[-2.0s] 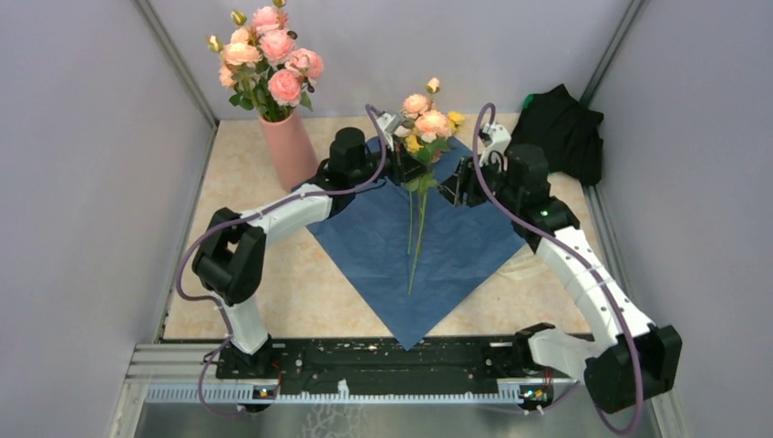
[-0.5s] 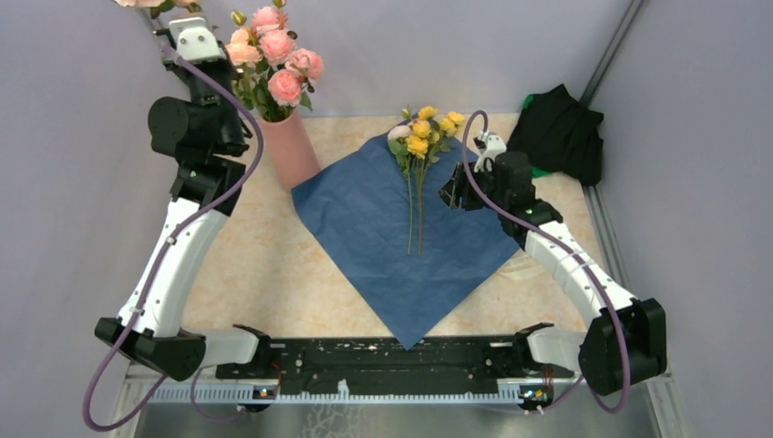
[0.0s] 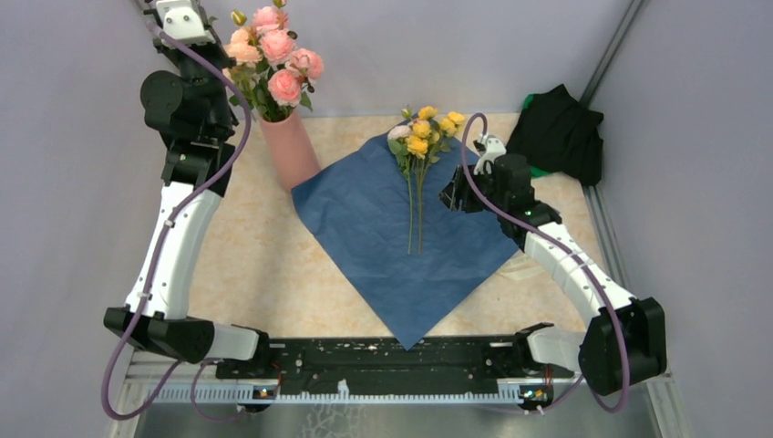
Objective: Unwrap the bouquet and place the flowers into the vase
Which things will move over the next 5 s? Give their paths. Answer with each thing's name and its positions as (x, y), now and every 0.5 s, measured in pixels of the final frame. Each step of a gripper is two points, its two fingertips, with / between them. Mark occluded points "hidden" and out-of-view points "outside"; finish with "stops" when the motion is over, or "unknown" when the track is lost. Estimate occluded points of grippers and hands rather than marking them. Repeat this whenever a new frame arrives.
peach rose stem: (191, 14) (193, 17) (188, 34) (202, 46) (216, 59) (224, 68) (224, 81) (221, 93) stops
robot's left gripper: (197, 8)/(197, 8) (191, 3)/(191, 3) (198, 29)/(198, 29) (223, 53)/(223, 53) (237, 70)/(237, 70) (246, 80)/(250, 79) (230, 88)/(261, 76) (225, 100)/(257, 88) (231, 111)/(262, 99) (246, 129)/(276, 119) (330, 167)/(357, 169)
robot's right gripper: (439, 194)/(455, 193) (440, 200)/(456, 198) (440, 202)/(456, 201) (440, 207)/(456, 205) (440, 209)/(456, 208) stops

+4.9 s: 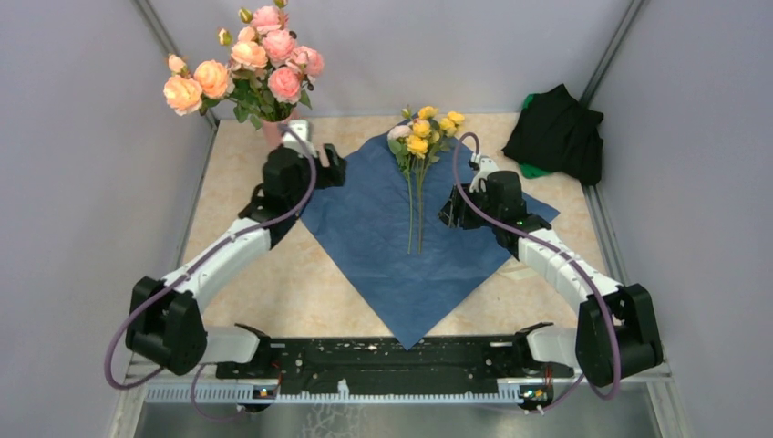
yellow rose stem: (428, 160) (428, 160) (428, 160) (427, 160) (427, 160) (429, 161) (434, 161) (449, 166) (454, 162) (458, 154) (458, 152)
robot's left gripper: (314, 160)/(342, 160) (370, 153)/(393, 152) (415, 181)/(435, 183) (419, 188)/(434, 189) (415, 193)/(438, 194) (408, 199)/(433, 200) (423, 198)/(423, 198) (435, 187)/(435, 187) (433, 212)/(433, 212) (442, 206)/(442, 206) (444, 208)/(444, 208)
robot's right gripper: (438, 214)/(453, 213) (439, 213)/(455, 212) (451, 209)/(468, 208) (455, 212)/(472, 211) (455, 213)/(473, 212) (455, 213)/(472, 212) (454, 213)/(471, 212) (447, 211)/(463, 211) (437, 196)/(452, 195) (434, 194)/(449, 193) (440, 190)/(440, 190)

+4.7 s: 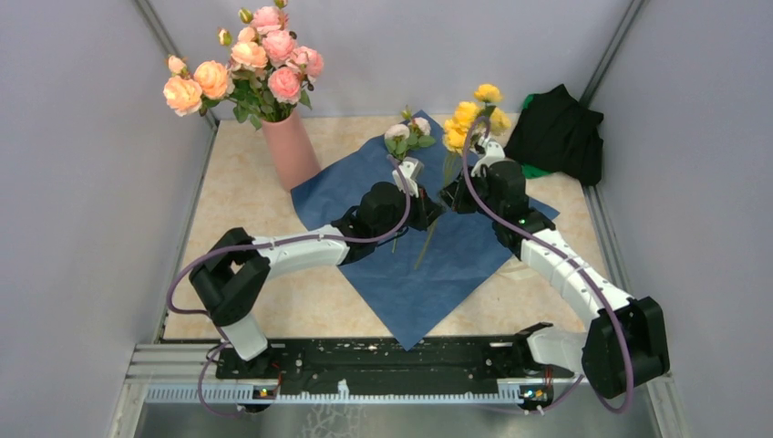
yellow rose stem: (463, 151) (455, 152) (447, 153) (446, 155) (446, 159) (441, 168) (438, 172) (422, 143) (361, 93) (274, 49) (232, 33)
robot's left gripper: (444, 208)/(444, 208) (425, 203)/(448, 211) (399, 170)/(428, 177) (428, 163)/(451, 169) (439, 179)/(455, 181) (440, 190)/(449, 190) (445, 191)/(446, 191) (434, 178)/(435, 178) (374, 108)/(375, 108) (282, 55)/(283, 55) (230, 46)/(232, 45)
robot's right gripper: (440, 192)/(442, 192) (438, 192)/(438, 192) (439, 201)/(439, 201) (441, 208)/(442, 208) (443, 212)/(444, 212) (445, 213)/(445, 213) (445, 213)/(445, 213) (448, 205)/(458, 203) (462, 199)/(479, 196) (456, 203)/(473, 200) (454, 203)/(470, 200)

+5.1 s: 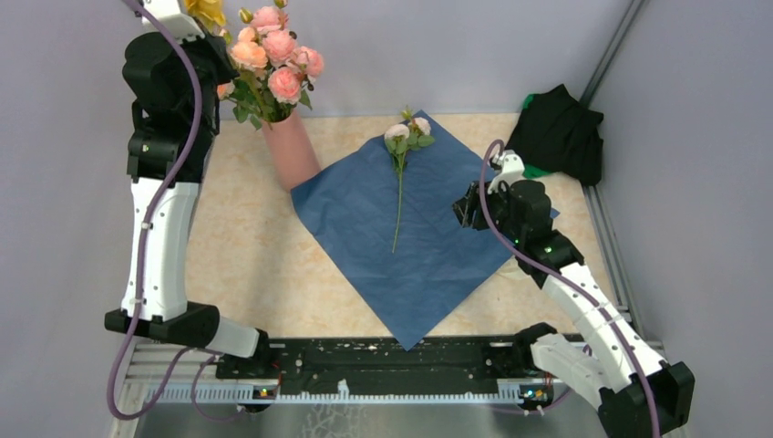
yellow rose stem: (220, 29) (215, 26) (210, 23) (207, 25) (204, 40) (199, 63) (217, 65) (225, 67) (225, 68) stops
robot's left gripper: (216, 40)/(218, 39) (213, 45)/(214, 44) (209, 30)/(210, 30) (198, 24)/(200, 23) (225, 63)/(226, 63) (246, 96)/(247, 95) (265, 96)/(266, 95) (273, 108)/(275, 108) (262, 114)/(293, 105) (257, 122)/(288, 113) (260, 152)/(293, 143)
robot's right gripper: (453, 203)/(469, 200) (452, 205)/(468, 202) (451, 206)/(467, 203) (448, 211)/(463, 208) (448, 211)/(463, 208) (445, 215)/(460, 212) stops

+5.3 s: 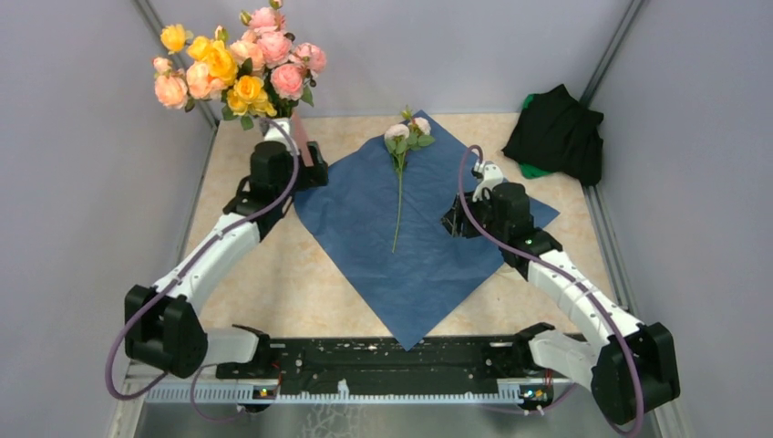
pale pink rose stem: (403, 161) (403, 161) (403, 161) (403, 161) (405, 161) (407, 153) (405, 136) (337, 68) (261, 41) (243, 26) (249, 25)
robot's left gripper: (294, 169)/(326, 166) (348, 183)/(377, 187) (381, 176)/(406, 180) (387, 173)/(408, 176) (397, 178)/(408, 179) (402, 176)/(402, 176) (400, 154)/(400, 154) (326, 89)/(326, 89) (283, 78)/(283, 78) (235, 37)/(235, 37) (256, 26)/(256, 26)

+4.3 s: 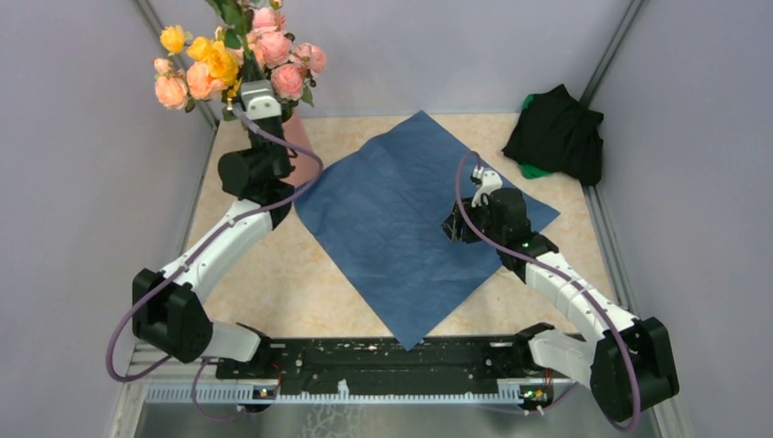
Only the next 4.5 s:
pale pink rose stem: (242, 27) (247, 26) (253, 25) (254, 23) (254, 28) (255, 39) (256, 50) (261, 61) (267, 71) (267, 71)
robot's left gripper: (250, 51)/(250, 51) (248, 27)/(248, 27) (261, 32)/(261, 32) (260, 25)/(260, 25) (267, 35)/(267, 35) (268, 69)/(268, 69) (265, 82)/(265, 82) (264, 93)/(275, 91) (260, 99)/(287, 93) (265, 113)/(302, 107)

